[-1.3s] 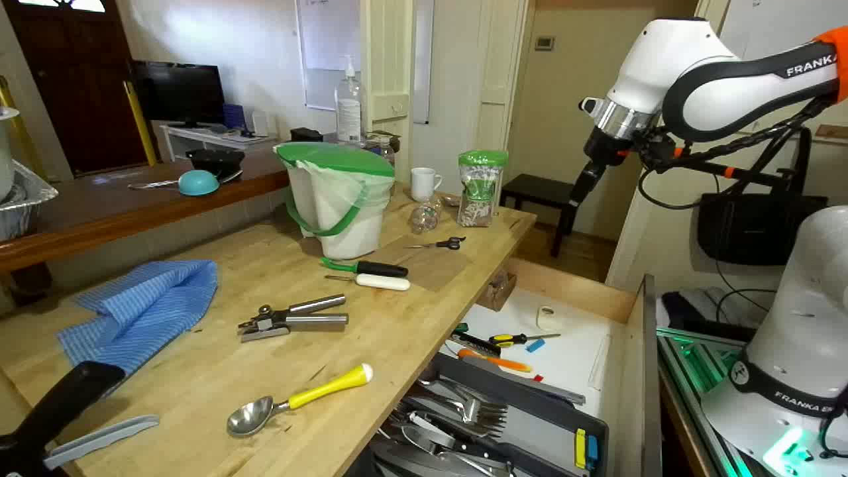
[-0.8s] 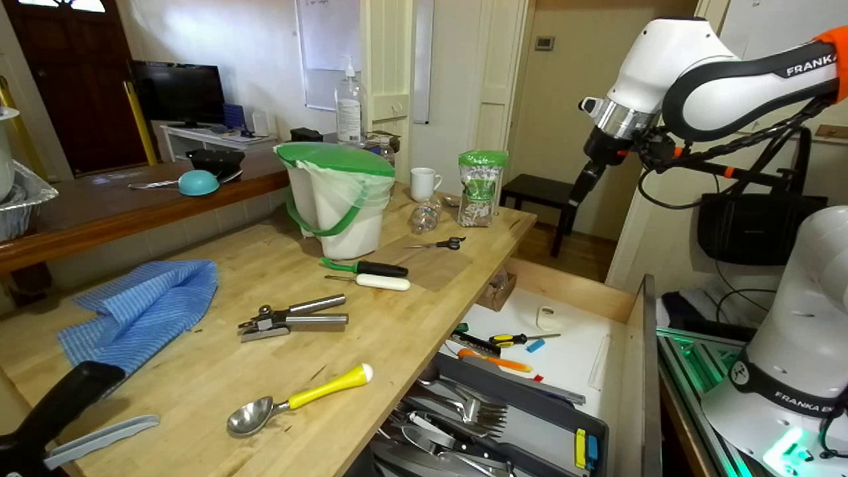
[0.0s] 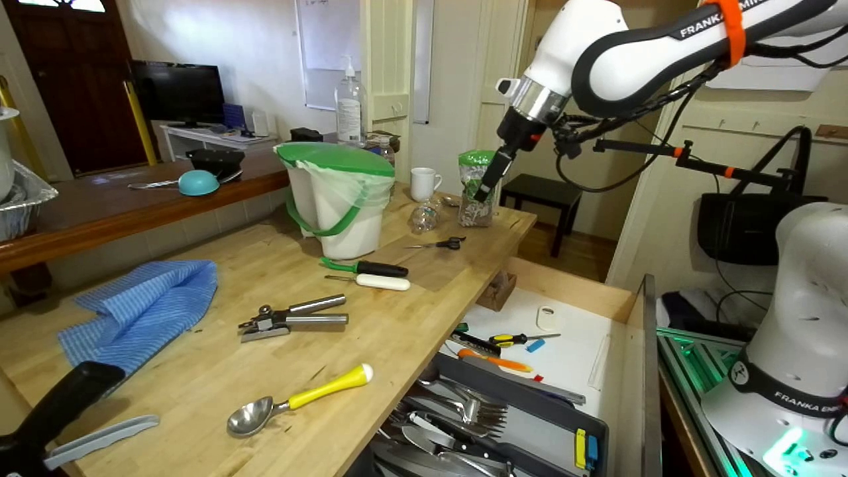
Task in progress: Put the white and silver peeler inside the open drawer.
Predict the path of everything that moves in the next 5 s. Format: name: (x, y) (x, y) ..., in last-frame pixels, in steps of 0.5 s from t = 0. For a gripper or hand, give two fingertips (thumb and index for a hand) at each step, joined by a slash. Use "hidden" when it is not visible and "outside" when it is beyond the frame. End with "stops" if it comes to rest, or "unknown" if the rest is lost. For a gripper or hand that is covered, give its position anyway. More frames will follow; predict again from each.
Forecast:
white and silver peeler: (371, 281) (371, 281) (371, 281) (371, 281) (371, 281) (371, 281) (371, 281) (369, 283) (366, 284) (386, 286) (432, 285)
gripper: (488, 188)/(480, 201) (435, 204)/(423, 218) (399, 232)/(386, 251) (392, 254)/(379, 275) (393, 258)/(380, 279) (387, 265)/(371, 284) (389, 268)/(372, 286) (390, 278)/(376, 294) (381, 280)/(374, 288) (387, 282)/(381, 287) (449, 281)/(443, 283)

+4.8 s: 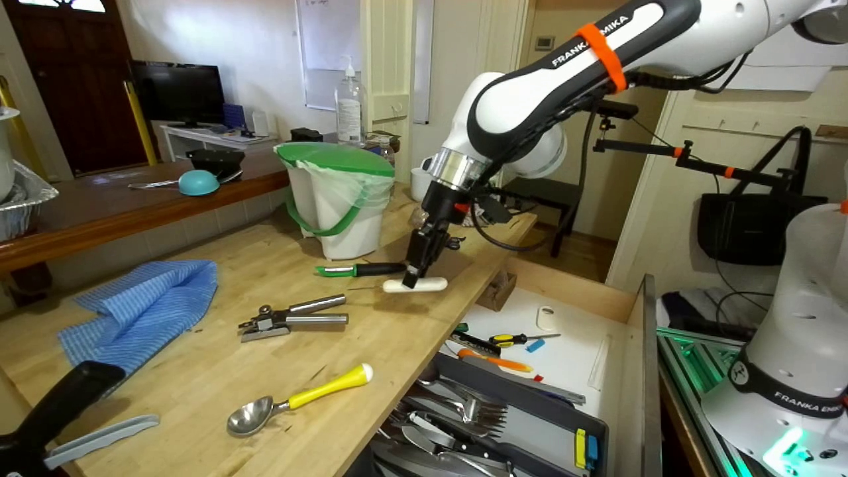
white and silver peeler: (403, 286) (475, 284) (505, 299) (530, 315) (542, 343) (558, 379) (547, 390) (535, 400) (532, 407) (533, 428) (533, 428)
human hand: outside outside outside (812, 193)/(802, 190) (829, 202)/(817, 200) (829, 201)/(818, 199) outside (829, 200)/(818, 197) outside outside outside
gripper: (420, 283)/(414, 286) (487, 281)/(481, 282) (539, 305)/(537, 305) (543, 313)/(540, 312) (553, 342)/(551, 344) (568, 373)/(565, 378) (556, 383)/(553, 391) (545, 393)/(542, 403) (543, 402)/(541, 412) (559, 424)/(556, 436) (562, 427)/(557, 438)

